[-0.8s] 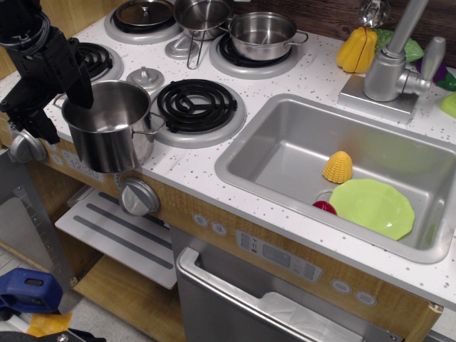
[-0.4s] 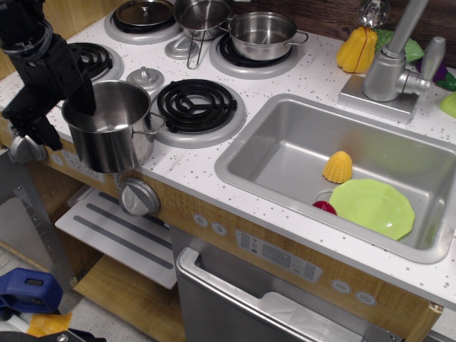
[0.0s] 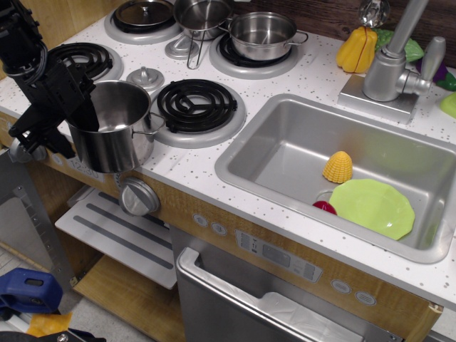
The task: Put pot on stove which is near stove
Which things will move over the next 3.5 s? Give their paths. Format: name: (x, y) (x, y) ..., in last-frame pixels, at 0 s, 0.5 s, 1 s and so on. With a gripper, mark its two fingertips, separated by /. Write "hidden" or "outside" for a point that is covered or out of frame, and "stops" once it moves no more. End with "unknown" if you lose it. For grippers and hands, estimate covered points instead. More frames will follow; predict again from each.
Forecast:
tall steel pot: (110, 126) (109, 107) (117, 86) (137, 70) (157, 71) (169, 74) (180, 82) (188, 88)
black robot gripper: (71, 157)/(95, 131) (77, 138)/(90, 120) (88, 119)/(95, 106) (106, 101)/(115, 89) (125, 97)/(134, 84) (135, 99)/(148, 85) (142, 105)/(160, 88) (148, 110)/(170, 90)

